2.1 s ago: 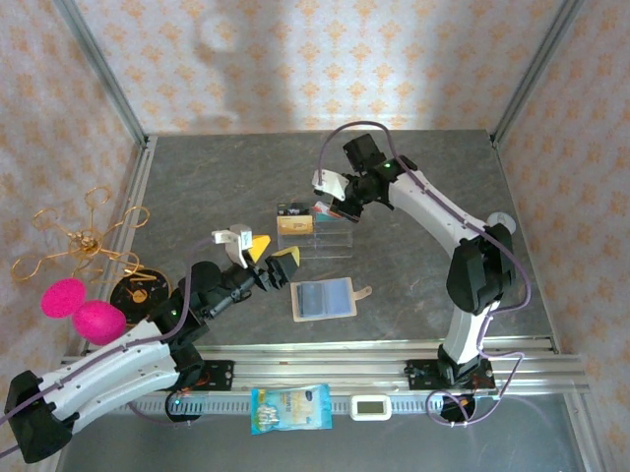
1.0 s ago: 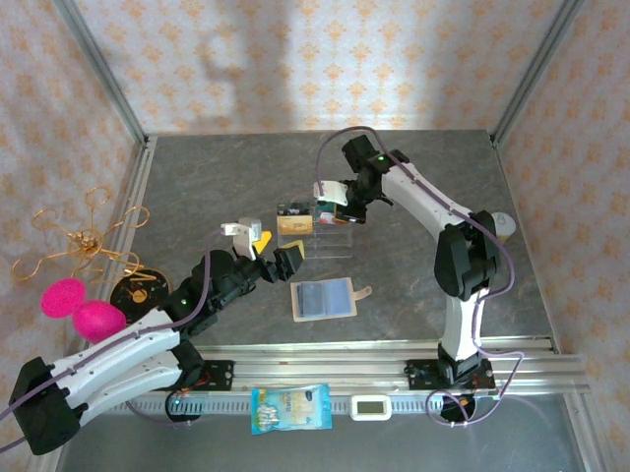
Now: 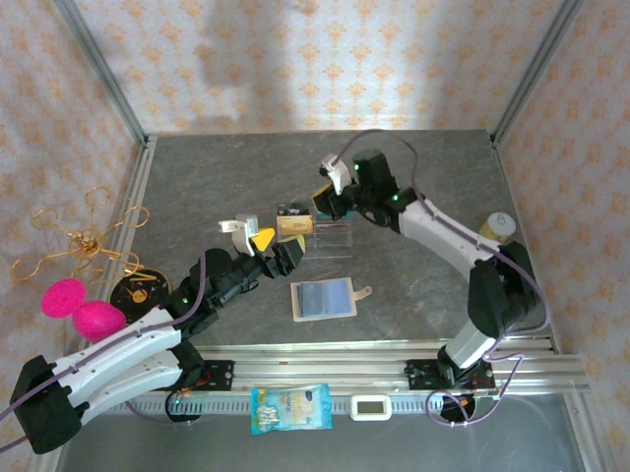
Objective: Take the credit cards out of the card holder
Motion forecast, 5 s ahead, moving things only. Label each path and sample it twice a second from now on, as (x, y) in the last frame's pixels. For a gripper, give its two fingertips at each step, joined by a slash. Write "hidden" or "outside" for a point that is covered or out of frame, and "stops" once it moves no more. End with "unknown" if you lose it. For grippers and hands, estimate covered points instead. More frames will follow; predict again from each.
robot's left gripper: (274, 230)/(301, 236) (272, 239)/(298, 242) (268, 240)/(293, 243) (267, 241)/(293, 244) (267, 242)/(292, 245) (267, 246)/(292, 248) (267, 257)/(289, 255) (268, 263)/(286, 260) (268, 266)/(285, 263) (276, 271)/(286, 270) (303, 284)/(303, 284)
robot's right gripper: (313, 199)/(315, 197) (332, 249)/(332, 249) (332, 228)/(332, 228) (330, 221)/(330, 221) (326, 218)/(332, 217) (321, 245)/(332, 242) (328, 271)/(339, 268) (323, 300)/(335, 294) (306, 300)/(318, 293) (312, 296)/(312, 296) (315, 295)/(317, 295)

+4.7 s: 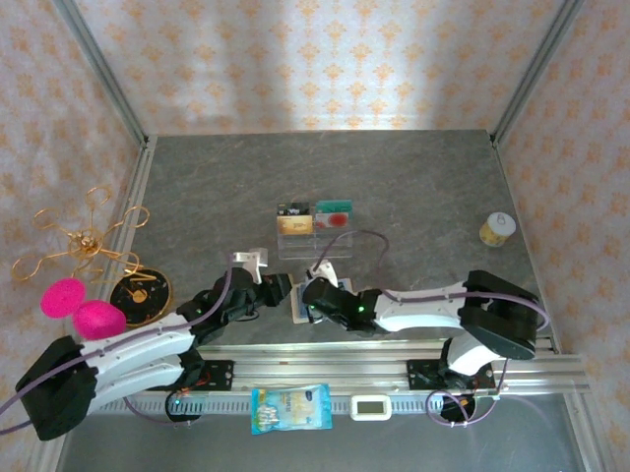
robot's left gripper: (286, 277)/(291, 277) (318, 284)/(318, 284) (320, 285)/(324, 286) (281, 280)/(288, 279) (292, 288)/(303, 289) (286, 289)/(298, 290) (286, 288)/(298, 289) (288, 287)/(296, 288) (303, 290)/(303, 290) stops
robot's right gripper: (313, 294)/(313, 294) (321, 290)/(331, 289) (338, 285)/(344, 285) (307, 292)/(317, 289) (314, 292)/(322, 290) (309, 298)/(316, 296) (308, 300)/(315, 299) (313, 299)/(321, 298) (317, 294)/(323, 294) (317, 299)/(323, 299) (325, 299)/(325, 299)

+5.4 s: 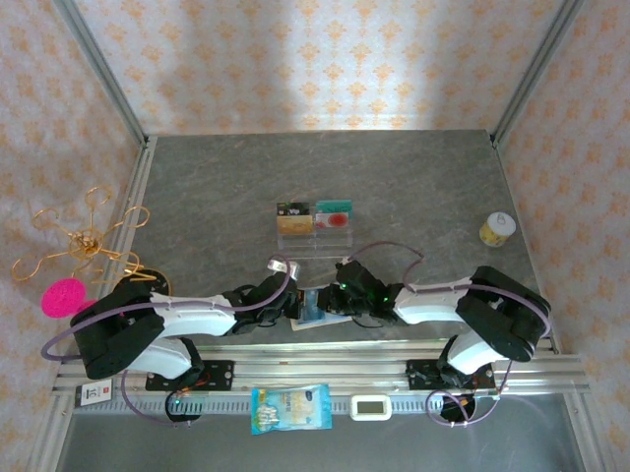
blue VIP card: (313, 306) (324, 302) (318, 271) (309, 233) (300, 207) (296, 227) (298, 230) (299, 231) (295, 232) stops
robot's left gripper: (302, 296)/(302, 296) (303, 295)/(303, 295) (300, 286)/(301, 286) (282, 277)/(299, 278) (269, 263)/(300, 263) (258, 244)/(289, 242) (257, 240)/(289, 239) (256, 239)/(288, 237) (257, 239)/(288, 237) (261, 245)/(290, 242) (261, 247)/(287, 244)
robot's right gripper: (319, 300)/(323, 301) (330, 296)/(330, 296) (342, 282)/(342, 282) (336, 213)/(336, 213) (306, 206)/(306, 206) (297, 223)/(297, 223) (296, 224)/(296, 224) (298, 227)/(298, 227) (293, 231)/(295, 222) (296, 226)/(301, 219) (309, 248)/(309, 248)

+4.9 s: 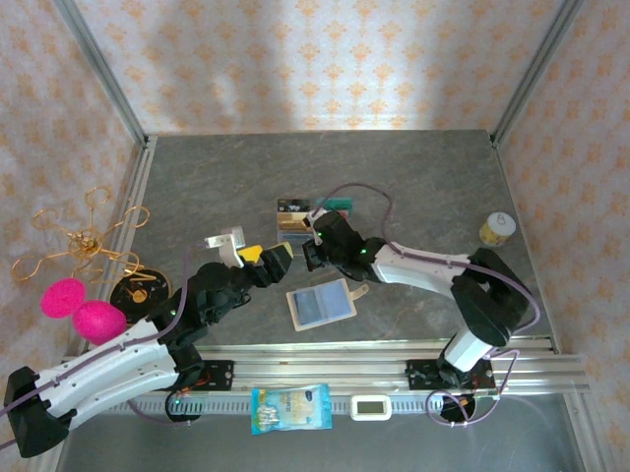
robot's left gripper: (260, 246)/(287, 244) (259, 246)/(285, 244) (256, 246)/(282, 244) (256, 251)/(281, 249) (257, 258)/(281, 254) (278, 273)/(284, 273) (306, 292)/(308, 293) (325, 294)/(329, 295) (293, 287)/(297, 287) (287, 293)/(289, 293) (288, 292)/(290, 292)
robot's right gripper: (307, 247)/(307, 247) (299, 229)/(299, 229) (297, 222)/(300, 221) (307, 265)/(318, 261) (306, 307)/(317, 300) (313, 300)/(313, 300) (314, 291)/(324, 288) (338, 277)/(348, 276) (317, 286)/(325, 284) (303, 302)/(311, 300) (306, 302)/(313, 301)

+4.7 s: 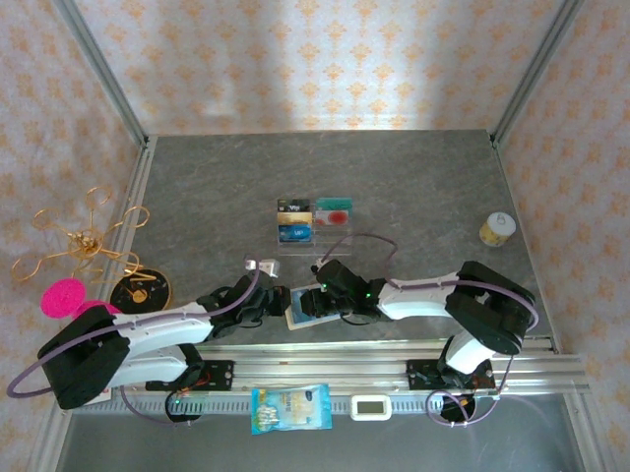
blue VIP card: (302, 307) (305, 305) (307, 305) (308, 304) (312, 304) (318, 304) (318, 305) (322, 304) (328, 303) (322, 265) (314, 251)
robot's left gripper: (288, 293)/(289, 293) (290, 291)/(291, 291) (297, 297)/(297, 297) (297, 297)/(297, 297) (298, 297)/(298, 297) (302, 299)/(302, 299) (310, 298)/(310, 298) (310, 299)/(310, 299) (310, 298)/(310, 298) (297, 277)/(312, 280) (282, 276)/(310, 280)
robot's right gripper: (303, 303)/(311, 302) (308, 301)/(317, 300) (309, 292)/(316, 291) (312, 297)/(319, 296) (318, 296)/(318, 296) (330, 296)/(330, 296) (326, 299)/(326, 299) (327, 299)/(327, 299) (337, 295)/(337, 295) (327, 256)/(327, 256) (314, 202)/(314, 202)

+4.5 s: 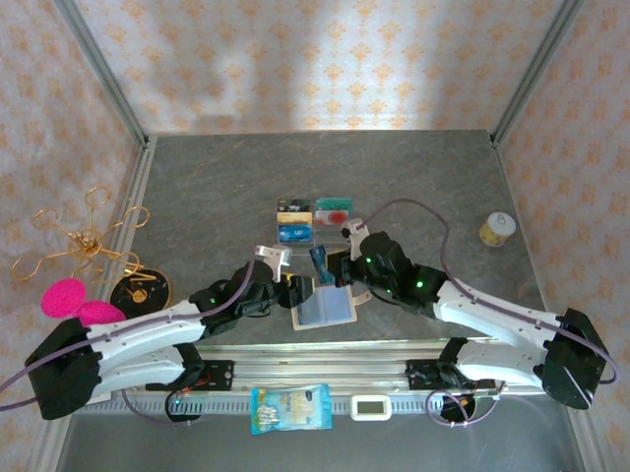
blue VIP card: (322, 265) (314, 251) (305, 238) (297, 224) (297, 226) (297, 228) stops
robot's left gripper: (298, 277)/(313, 280) (282, 276)/(310, 280) (273, 285)/(299, 289) (265, 275)/(289, 278) (266, 274)/(291, 277) (265, 273)/(290, 277) (265, 273)/(290, 277) (269, 272)/(291, 274) (270, 278)/(291, 278) (269, 280)/(289, 278) (278, 284)/(287, 283)
robot's right gripper: (328, 257)/(328, 257) (315, 202)/(315, 202) (298, 207)/(298, 207) (296, 218)/(296, 218) (294, 218)/(294, 218) (294, 223)/(294, 223) (289, 225)/(291, 216) (302, 221)/(310, 215) (307, 294)/(316, 288) (304, 308)/(314, 301) (310, 303)/(310, 303)

